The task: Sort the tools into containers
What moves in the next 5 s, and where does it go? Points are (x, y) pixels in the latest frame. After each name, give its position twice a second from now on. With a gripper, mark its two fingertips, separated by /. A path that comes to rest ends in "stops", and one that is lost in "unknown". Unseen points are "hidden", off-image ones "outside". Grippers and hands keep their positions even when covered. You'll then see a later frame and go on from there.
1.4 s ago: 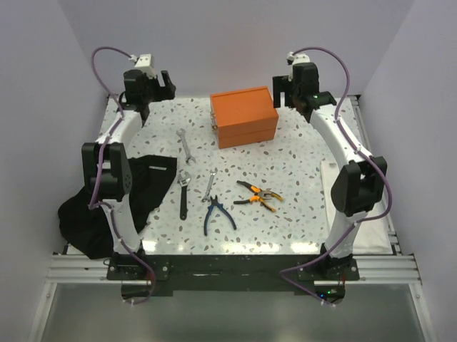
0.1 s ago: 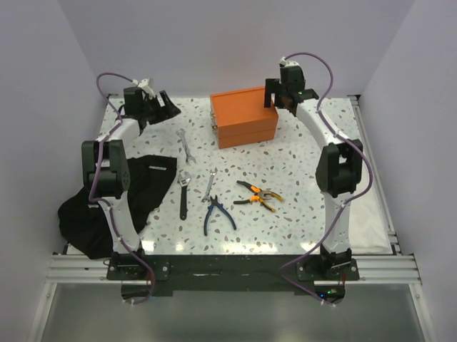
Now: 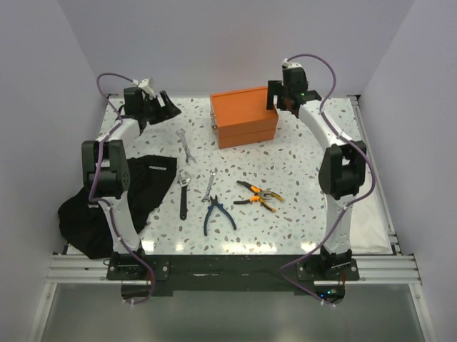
orange drawer box: (244, 117) (253, 120) (262, 123) (268, 125) (271, 124) (274, 124) (280, 124) (282, 124) stops
clear plastic drawer: (231, 123) (240, 126) (248, 128) (252, 130) (244, 131) (236, 133) (231, 134) stops
robot's left gripper: (167, 116)/(180, 111) (186, 122)/(198, 119) (203, 127)/(215, 125) (220, 129)/(233, 127) (219, 130)/(234, 128) (196, 132)/(212, 130) (193, 130)/(210, 130) (183, 108)/(202, 108) (171, 129)/(187, 128) (171, 128)/(188, 127) (171, 132)/(186, 132)
robot's right gripper: (272, 105)/(294, 105) (286, 117)/(309, 115) (299, 118)/(323, 114) (291, 102)/(314, 100) (286, 113)/(308, 109) (300, 114)/(324, 112) (313, 112)/(336, 112) (314, 112)/(337, 113) (302, 102)/(328, 98) (266, 179)/(271, 158) (257, 189)/(257, 168)

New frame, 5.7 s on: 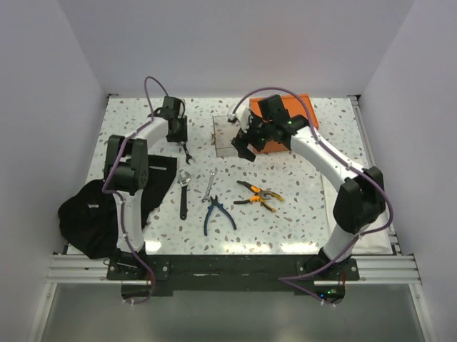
large silver wrench: (184, 146) (184, 148) (184, 148) (184, 148) (184, 148) (184, 148) (184, 148) (186, 151) (188, 154) stops
robot's left gripper: (179, 141)/(186, 141) (181, 144)/(181, 144) (179, 148)/(183, 148) (181, 151)/(185, 152) (174, 167)/(180, 167) (174, 161)/(180, 161) (181, 151)/(189, 151) (189, 157)/(197, 158) (181, 166)/(191, 167) (179, 166)/(188, 167) (179, 172)/(186, 173)
robot's right gripper: (239, 155)/(247, 137) (211, 144)/(222, 129) (195, 137)/(210, 127) (203, 138)/(218, 129) (211, 134)/(227, 124) (215, 140)/(231, 130) (216, 143)/(233, 132) (219, 147)/(236, 136) stops

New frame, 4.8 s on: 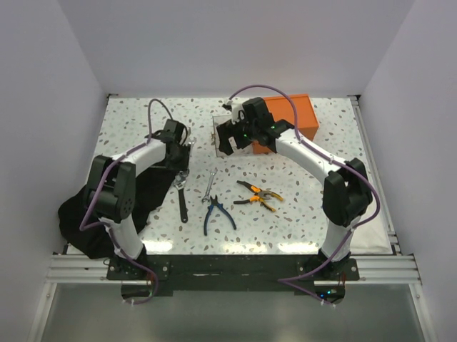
large silver wrench: (189, 155) (189, 155) (191, 157) (189, 161) (188, 165) (187, 166) (196, 139) (215, 118) (227, 118) (231, 126) (233, 136)
black-handled adjustable wrench: (181, 198) (181, 198) (181, 198) (180, 201) (179, 204) stops
robot's left gripper: (179, 171)/(187, 172) (179, 171)/(185, 171) (181, 171)/(181, 171) (182, 176)/(182, 176) (184, 179)/(184, 179) (181, 183)/(182, 183) (175, 156)/(183, 155) (169, 148)/(177, 147) (170, 150)/(178, 149) (168, 157)/(176, 155) (159, 167)/(170, 164)
robot's right gripper: (220, 149)/(236, 138) (218, 149)/(234, 139) (198, 165)/(215, 159) (187, 168)/(204, 169) (181, 172)/(193, 174) (186, 171)/(186, 171) (196, 152)/(196, 152) (230, 113)/(230, 113) (230, 127)/(230, 127) (232, 131)/(238, 126) (200, 152)/(209, 142)

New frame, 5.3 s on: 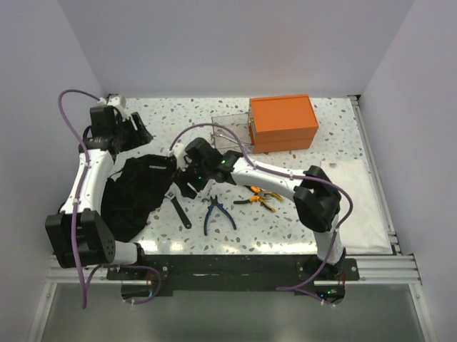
black-handled adjustable wrench: (178, 207) (178, 207) (184, 203) (189, 200) (189, 200) (189, 200) (189, 200) (188, 200) (186, 197) (186, 193) (194, 161)
robot's left gripper: (137, 142)/(152, 137) (125, 135)/(141, 128) (128, 137)/(143, 130) (155, 157)/(166, 152) (161, 174)/(170, 168) (143, 172)/(155, 163) (142, 176)/(155, 166) (142, 177)/(154, 168) (163, 183)/(175, 176) (183, 188)/(189, 185) (193, 170)/(193, 170)
robot's right gripper: (183, 194)/(191, 181) (171, 213)/(182, 199) (178, 199)/(179, 198) (199, 192)/(199, 192) (186, 173)/(192, 170) (183, 182)/(193, 177) (178, 182)/(188, 176) (181, 182)/(184, 180) (188, 175)/(188, 175) (188, 175)/(188, 175) (196, 155)/(203, 153)

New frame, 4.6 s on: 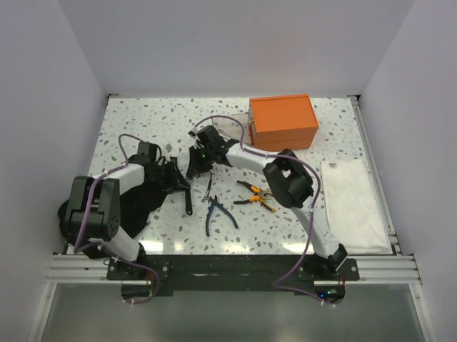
black-handled adjustable wrench: (186, 192) (197, 149) (212, 123) (228, 118) (232, 131) (236, 139) stops
robot's left gripper: (188, 188)/(190, 187) (195, 152)/(195, 152) (214, 117)/(214, 117) (225, 112)/(226, 112) (233, 127)/(233, 126) (225, 127)/(233, 114) (203, 108)/(208, 99) (191, 140)/(197, 133) (189, 140)/(195, 133) (189, 145)/(195, 138) (183, 147)/(189, 141)
robot's right gripper: (188, 175)/(188, 175) (205, 130)/(214, 128) (237, 124)/(246, 122) (250, 126)/(260, 124) (261, 131)/(271, 129) (258, 132)/(268, 131) (247, 146)/(247, 146) (247, 147)/(247, 147) (248, 138)/(248, 138) (245, 141)/(245, 141) (238, 140)/(239, 138)

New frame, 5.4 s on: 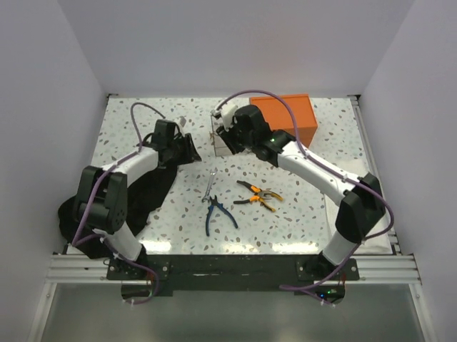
robot's left gripper: (193, 161)/(200, 159) (209, 167)/(215, 166) (212, 168)/(216, 167) (209, 168)/(213, 168) (210, 169)/(214, 169) (210, 172)/(213, 172) (213, 174)/(220, 174) (214, 175)/(221, 175) (217, 174)/(222, 174) (217, 174)/(220, 174) (213, 172)/(213, 172)
robot's right gripper: (226, 142)/(232, 136) (242, 167)/(250, 160) (248, 163)/(256, 156) (248, 163)/(257, 156) (248, 163)/(257, 156) (249, 165)/(258, 158) (251, 165)/(260, 159) (250, 165)/(260, 159) (252, 167)/(261, 161) (252, 167)/(261, 161) (233, 178)/(243, 172)

